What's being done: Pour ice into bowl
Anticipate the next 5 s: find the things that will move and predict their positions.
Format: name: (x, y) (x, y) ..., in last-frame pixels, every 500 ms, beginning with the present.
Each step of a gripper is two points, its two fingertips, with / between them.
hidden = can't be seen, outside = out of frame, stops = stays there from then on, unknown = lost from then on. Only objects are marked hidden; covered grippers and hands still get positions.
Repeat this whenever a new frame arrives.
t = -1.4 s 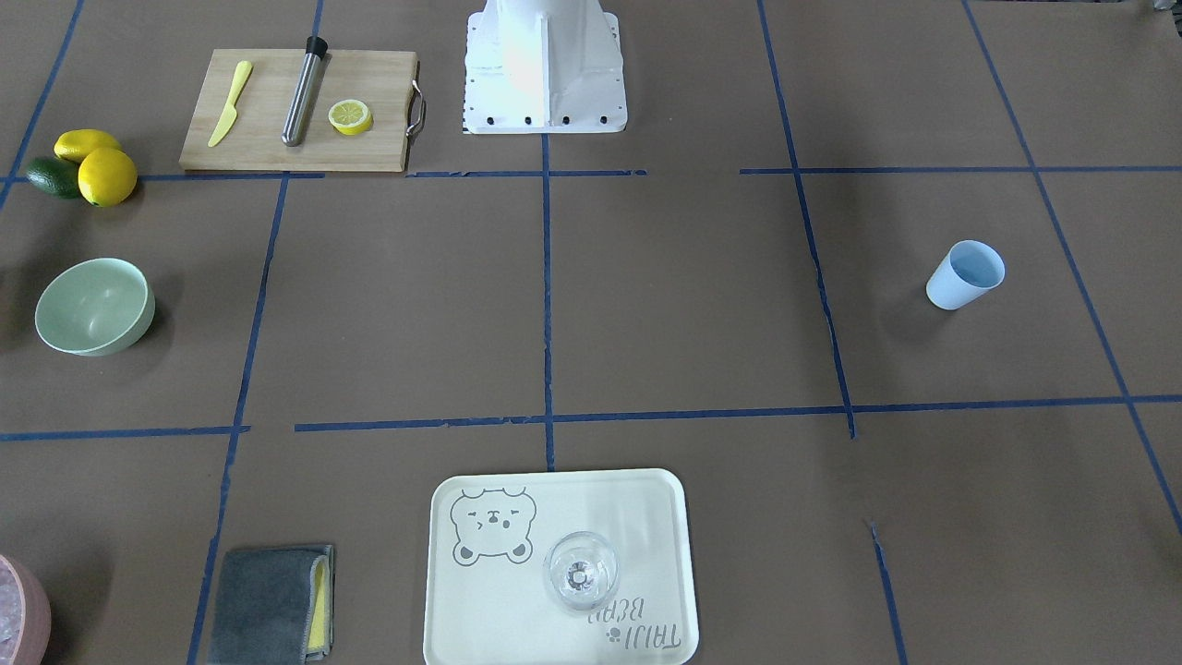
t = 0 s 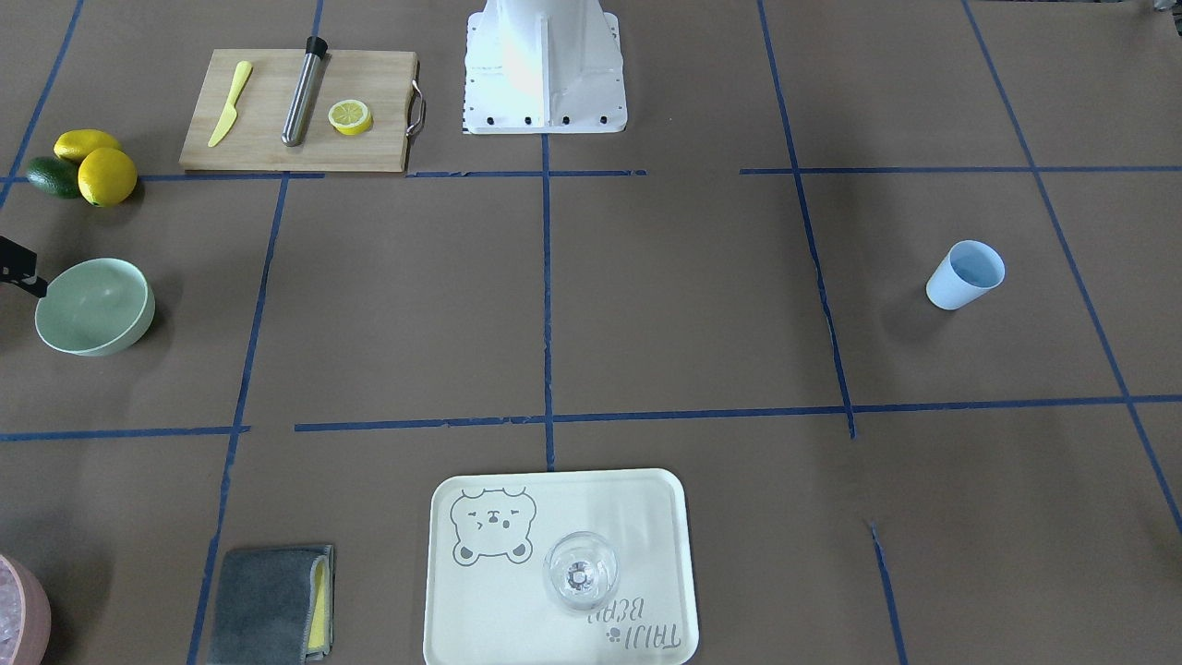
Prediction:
green bowl: (94, 307) (99, 308) (103, 309) (130, 309) (308, 299) (485, 290) (622, 285) (649, 292) stops
robot's left gripper: outside outside outside outside outside outside outside outside outside/(1175, 227) outside/(1129, 238) (1075, 255)/(1010, 228)
robot's right gripper: (45, 289)/outside (70, 315)/(4, 328) (85, 319)/(41, 327) (80, 321)/(77, 322) (225, 316)/(222, 316) (469, 288)/(466, 288) (592, 284)/(589, 283) (611, 285)/(608, 285) (636, 289)/(602, 281) (557, 277)/(506, 266) (488, 290)/(438, 277)

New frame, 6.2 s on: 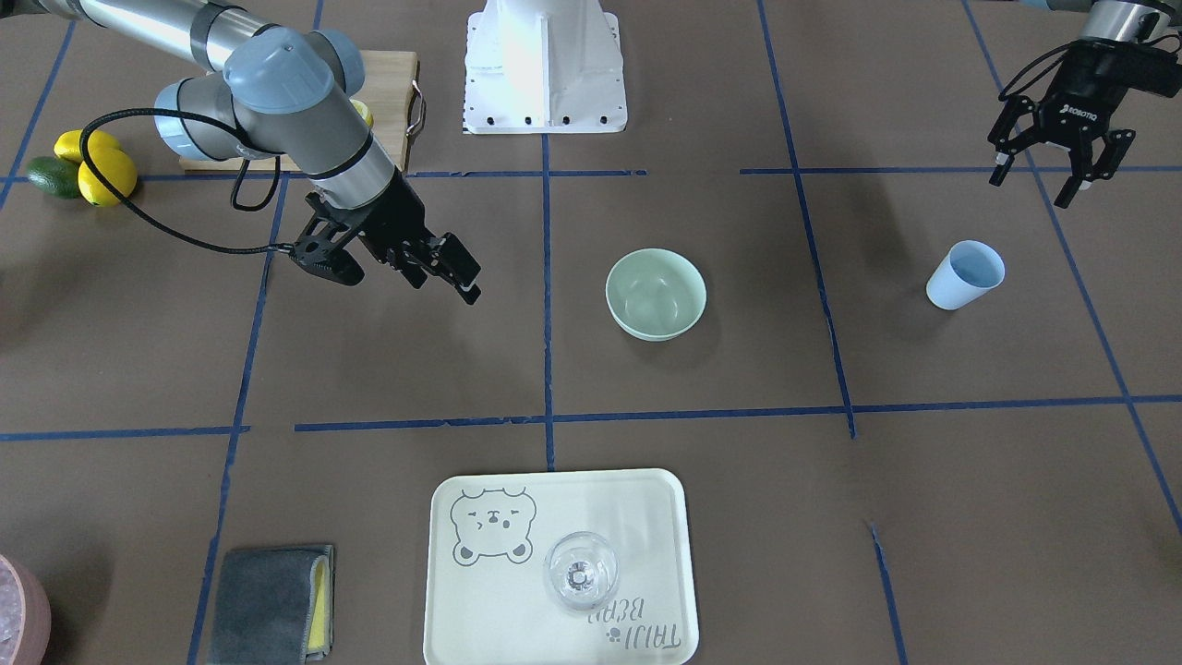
robot's left gripper: (1058, 207)/(996, 188) (1079, 207)/(1012, 184) (1072, 218)/(1007, 199) (1034, 232)/(973, 217) (1015, 252)/(956, 241) (1005, 263)/(946, 254) (997, 277)/(937, 271) (976, 284)/(917, 277) (982, 286)/(921, 282) (998, 290)/(936, 288) (988, 297)/(926, 296)

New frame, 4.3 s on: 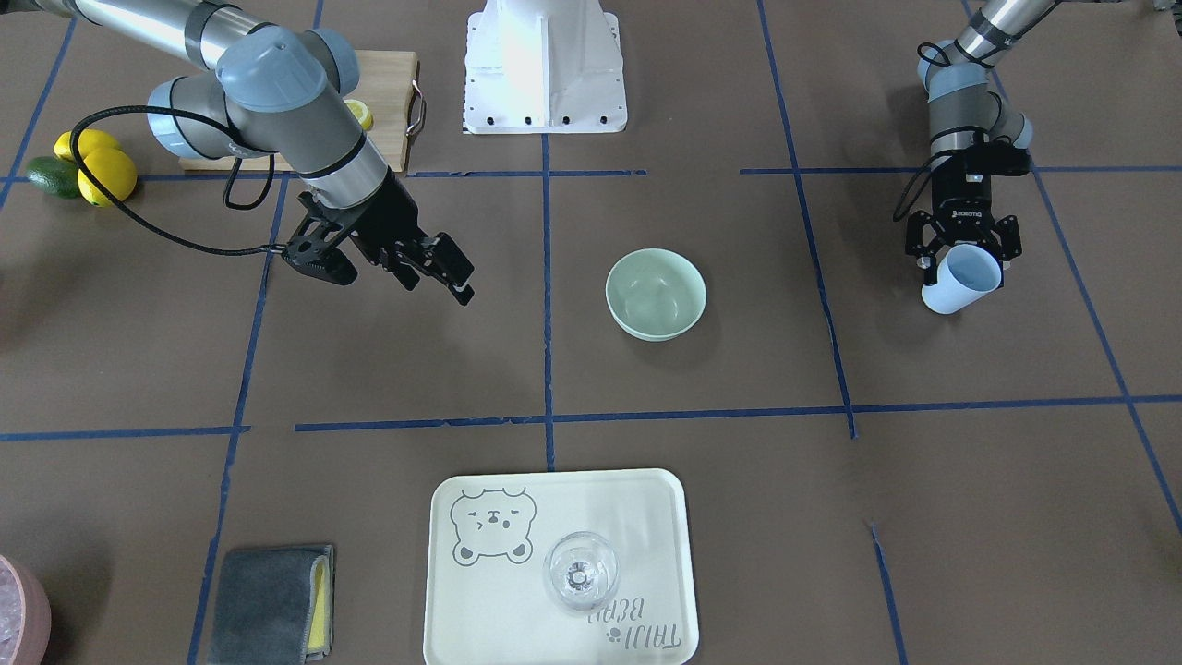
light blue cup: (962, 279) (964, 280) (965, 281) (957, 281) (892, 272) (827, 262) (769, 254) (729, 248) (727, 251) (734, 256) (740, 260)
ice cubes: hidden hidden hidden hidden hidden hidden (779, 255) hidden hidden hidden (658, 299)
robot's left gripper: (995, 289)/(933, 286) (991, 294)/(930, 292) (995, 300)/(932, 300) (988, 305)/(937, 305) (950, 305)/(902, 301) (860, 294)/(807, 286) (792, 281)/(740, 279) (746, 272)/(707, 276) (731, 286)/(707, 292) (727, 273)/(722, 288) (735, 274)/(747, 291)

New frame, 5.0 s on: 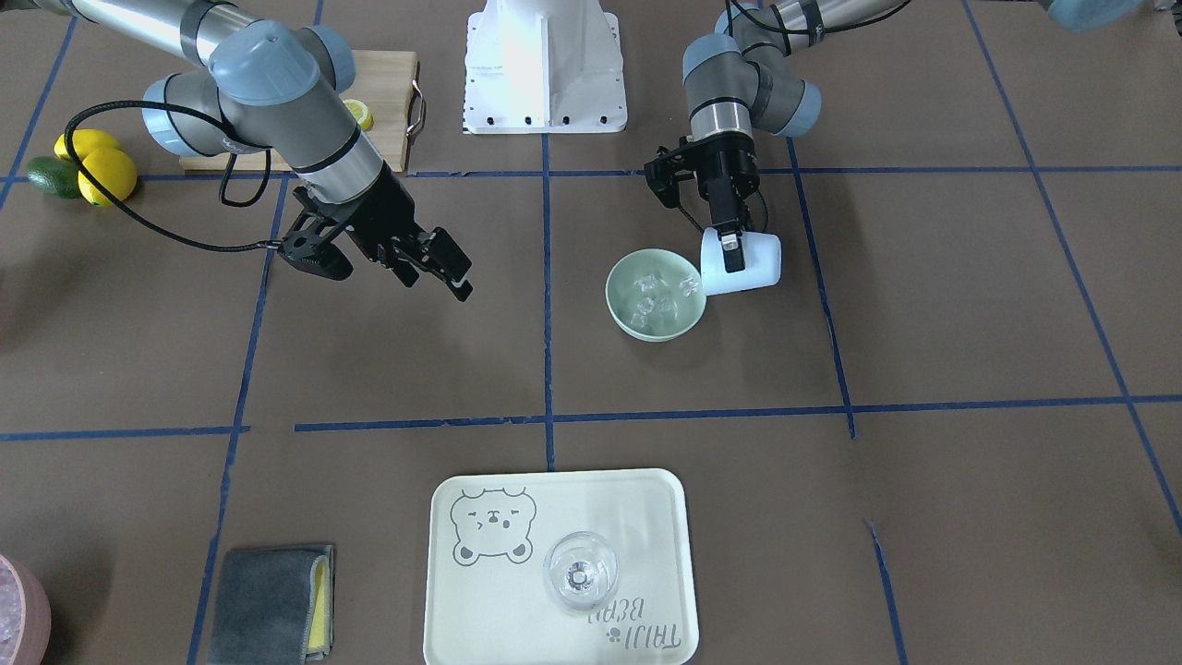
light blue cup: (741, 260) (738, 257) (741, 257) (758, 262) (774, 268) (831, 267) (904, 263) (955, 261) (975, 262) (973, 273) (971, 281)
robot's left gripper: (735, 274)/(747, 291) (732, 275)/(749, 291) (736, 267)/(741, 287) (752, 274)/(740, 294) (789, 290)/(748, 302) (865, 293)/(812, 299) (945, 284)/(895, 288) (981, 282)/(932, 287) (997, 285)/(950, 288) (1000, 296)/(953, 300) (994, 304)/(947, 308)

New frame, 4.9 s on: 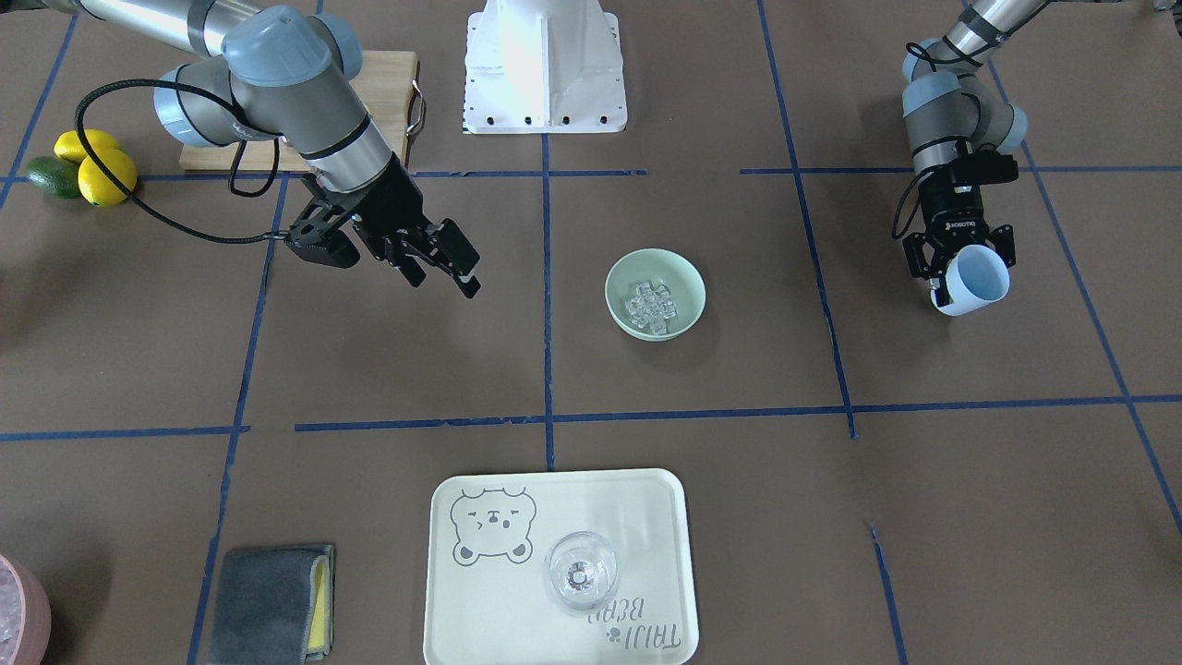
robot's left gripper: (994, 303)/(947, 307) (995, 306)/(948, 310) (992, 307)/(945, 311) (998, 303)/(943, 307) (1008, 295)/(946, 298) (994, 286)/(934, 284) (986, 272)/(927, 266) (1004, 248)/(945, 239) (1035, 215)/(976, 198) (1053, 219)/(993, 197) (1089, 245)/(1025, 221)
robot's right gripper: (473, 293)/(423, 282) (473, 292)/(424, 282) (474, 291)/(424, 281) (476, 287)/(426, 278) (479, 286)/(429, 278) (484, 275)/(434, 269) (486, 270)/(436, 264) (486, 271)/(435, 264) (485, 271)/(435, 264) (494, 266)/(444, 260) (517, 258)/(465, 254)

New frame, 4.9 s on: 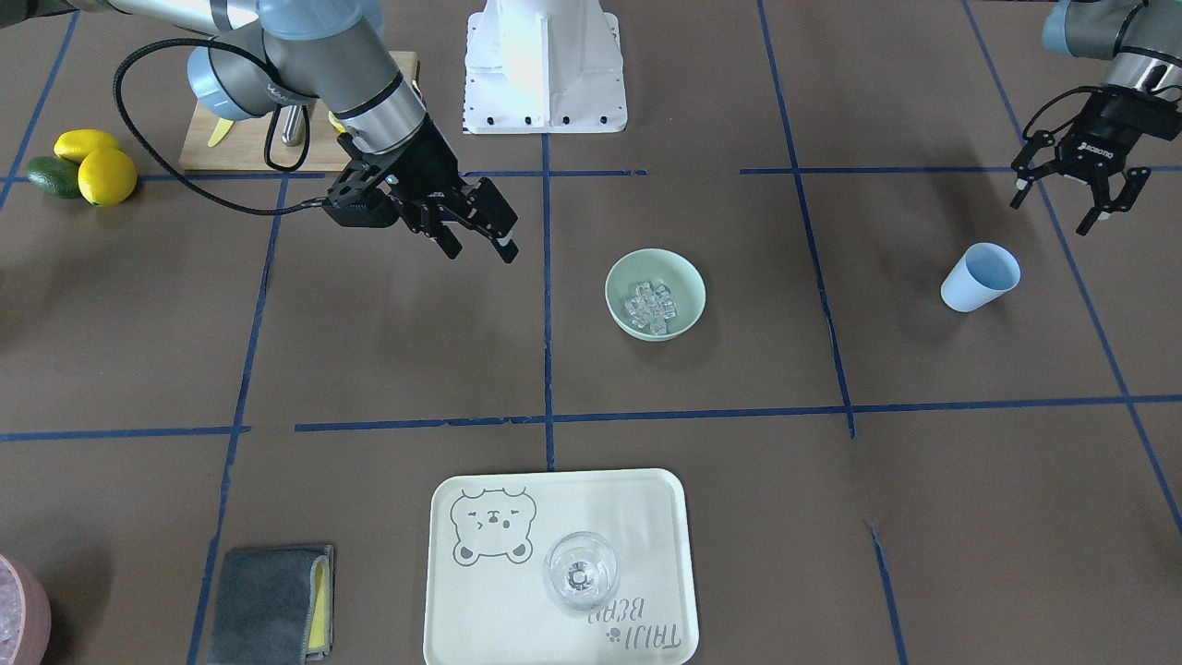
green bowl: (656, 296) (656, 296) (656, 296) (656, 296) (656, 296) (643, 285) (630, 274) (470, 242) (304, 253) (157, 265) (159, 276)
ice cubes: (650, 307) (650, 307) (650, 307) (650, 307) (650, 307) (639, 296) (628, 285) (478, 253) (320, 264) (179, 275) (180, 285)
robot's left gripper: (1078, 234)/(1016, 210) (1133, 282)/(1066, 260) outside/(1130, 264) outside/(1140, 242) stops
robot's right gripper: (510, 259)/(459, 255) (551, 258)/(497, 252) (607, 271)/(550, 265) (642, 277)/(585, 269) (638, 291)/(587, 281) (620, 289)/(606, 287) (590, 273)/(586, 272) (433, 242)/(429, 242) (228, 259)/(224, 260) (118, 275)/(114, 276) (120, 287)/(116, 288)

